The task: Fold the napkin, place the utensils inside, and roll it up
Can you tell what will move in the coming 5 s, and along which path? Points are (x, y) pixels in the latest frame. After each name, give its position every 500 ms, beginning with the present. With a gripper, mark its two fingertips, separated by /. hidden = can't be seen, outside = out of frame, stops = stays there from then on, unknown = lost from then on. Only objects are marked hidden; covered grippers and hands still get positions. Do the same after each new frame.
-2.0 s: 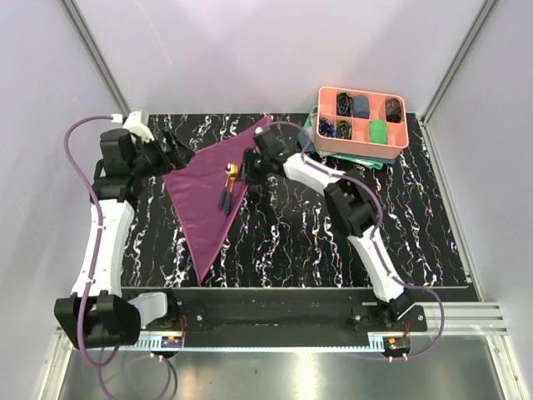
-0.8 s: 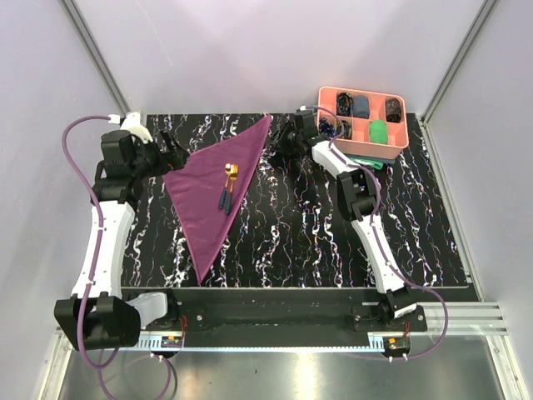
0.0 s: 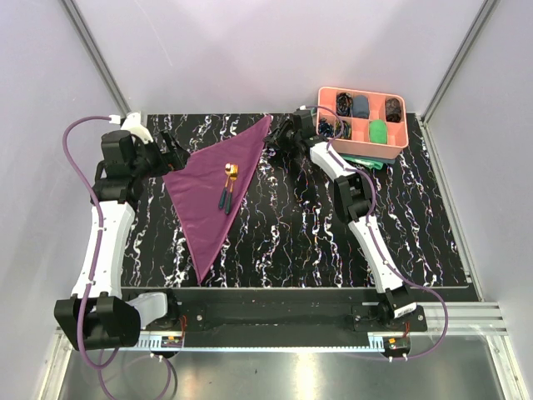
purple napkin: (212, 191) (212, 191) (212, 191) (212, 191) (212, 192) (216, 195) (221, 197) (226, 196) (230, 195) stops
gold spoon with dark handle: (225, 186) (225, 186) (225, 186) (226, 187) (228, 189) (231, 195) (232, 199) stops
gold fork with dark handle: (232, 189) (232, 189) (232, 189) (232, 190) (233, 194) (235, 200) (236, 205) stops
robot's left gripper: (161, 159)/(187, 153) (161, 159)/(187, 152) (162, 158)/(188, 152) (162, 158)/(188, 152) (162, 156)/(188, 150) (165, 155)/(190, 150) (166, 154)/(191, 149) (169, 154)/(193, 150) stops
robot's right gripper: (264, 142)/(267, 145) (262, 143)/(265, 146) (262, 146)/(262, 146) (264, 152)/(264, 152) (272, 169)/(272, 169) (280, 190)/(280, 190) (294, 202)/(294, 202) (310, 195)/(320, 202) (338, 194)/(345, 201) (329, 187)/(336, 193) (330, 187)/(334, 192)

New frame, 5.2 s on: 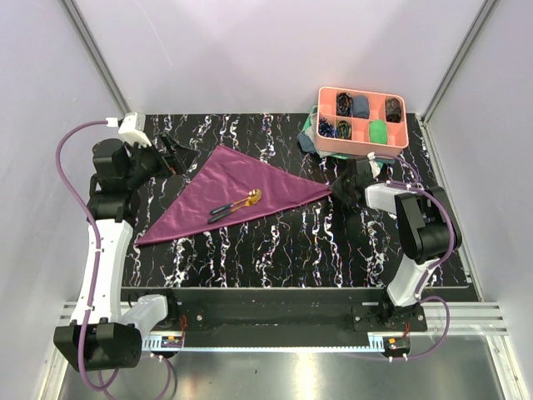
purple napkin: (232, 194) (233, 194) (236, 194) (227, 196) (218, 198) stops
robot's left gripper: (172, 155)/(196, 151) (173, 155)/(196, 151) (173, 155)/(197, 151) (175, 155)/(198, 152) (175, 155)/(198, 151) (175, 154)/(198, 151) (175, 159)/(198, 155) (152, 216)/(173, 199) (151, 256)/(158, 233) (142, 252)/(144, 236) (142, 247)/(143, 237)
robot's right gripper: (330, 188)/(334, 191) (333, 189)/(333, 189) (338, 187)/(338, 187) (280, 173)/(280, 173) (214, 206)/(214, 206) (207, 213)/(207, 213) (200, 216)/(211, 216) (256, 188)/(268, 190) (301, 179)/(313, 183) (304, 181)/(316, 185) (304, 184)/(315, 189)

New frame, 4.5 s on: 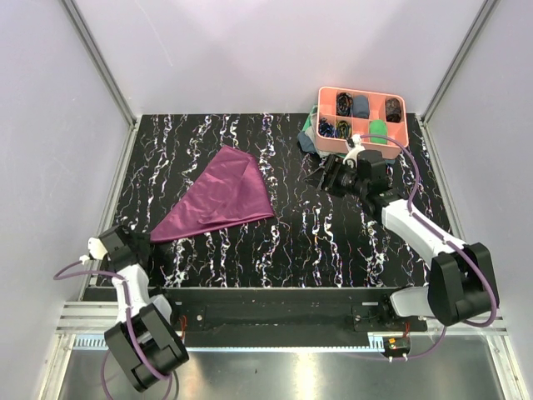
purple napkin: (218, 198) (219, 198) (220, 198) (222, 197) (231, 193) (236, 190) stops
robot's left gripper: (143, 253)/(145, 237) (142, 247)/(143, 237) (144, 245)/(144, 245) (159, 216)/(159, 216) (223, 176)/(223, 176) (267, 190)/(267, 190) (267, 199)/(267, 199) (263, 201)/(275, 208) (235, 195)/(261, 201) (190, 229)/(211, 217) (192, 231)/(210, 219)
robot's right gripper: (304, 180)/(316, 184) (304, 184)/(315, 189) (305, 184)/(316, 189) (304, 191)/(315, 196) (305, 199)/(316, 204) (306, 205)/(317, 210) (306, 207)/(317, 212) (306, 207)/(317, 213) (294, 194)/(305, 199) (267, 201)/(277, 205) (268, 207)/(270, 208)

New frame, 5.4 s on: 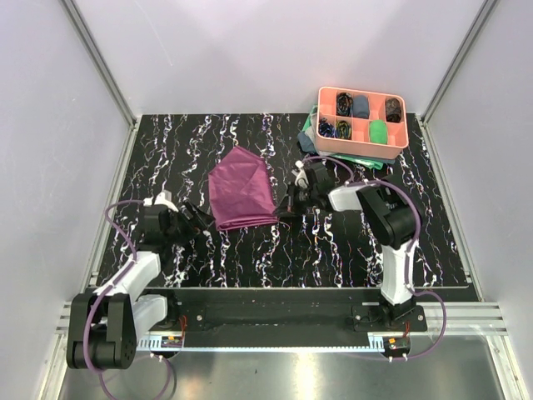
purple napkin: (242, 191) (254, 197) (261, 200) (261, 200) (261, 200) (262, 200) (264, 201) (264, 204) stops
robot's left gripper: (196, 230)/(213, 218) (215, 230)/(228, 220) (225, 228)/(234, 222) (231, 229)/(235, 227) (229, 231)/(236, 228) (235, 231)/(236, 231) (238, 233)/(238, 233) (237, 236)/(237, 236) (236, 238)/(236, 238) stops
robot's right gripper: (274, 215)/(274, 215) (291, 230)/(291, 230) (291, 230)/(291, 230) (291, 230)/(291, 230) (291, 230)/(291, 230) (291, 230)/(291, 230) (287, 215)/(306, 213) (253, 247)/(270, 228) (237, 254)/(248, 234) (245, 245)/(254, 231) (255, 242)/(258, 237)

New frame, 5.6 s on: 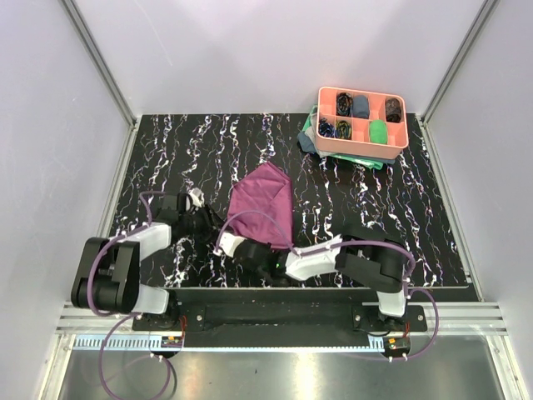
purple napkin: (261, 208) (259, 217) (259, 221) stops
robot's left gripper: (226, 235)/(232, 229) (209, 231)/(222, 224) (216, 234)/(232, 233) (222, 240)/(239, 241) (218, 240)/(236, 238) (219, 241)/(226, 238) (212, 241)/(232, 234) (218, 248)/(235, 243) (218, 248)/(232, 242) (224, 247)/(230, 242) (227, 242)/(227, 242)
robot's right gripper: (252, 243)/(252, 243) (250, 252)/(250, 252) (248, 256)/(248, 256) (249, 253)/(249, 253) (250, 251)/(250, 251) stops

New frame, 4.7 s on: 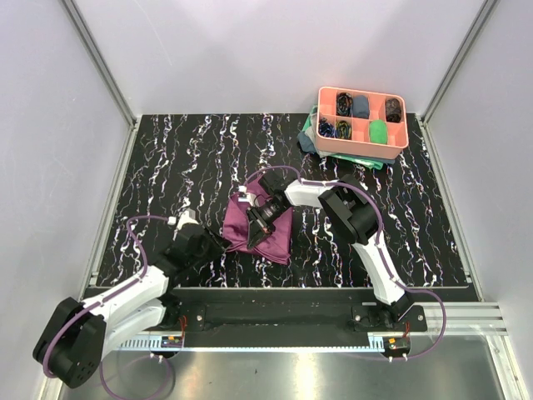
robot's left gripper: (226, 244)/(229, 242) (223, 241)/(223, 241) (222, 239)/(222, 239) (221, 241)/(221, 241) (219, 238)/(219, 238) (209, 240)/(221, 228) (197, 236)/(214, 224) (204, 243)/(220, 233) (214, 263)/(233, 253) (227, 249)/(242, 237) (221, 240)/(235, 228)
robot's right gripper: (249, 248)/(249, 248) (252, 246)/(255, 245) (241, 261)/(251, 240) (234, 259)/(244, 237) (243, 250)/(244, 246) (237, 257)/(237, 257) stops

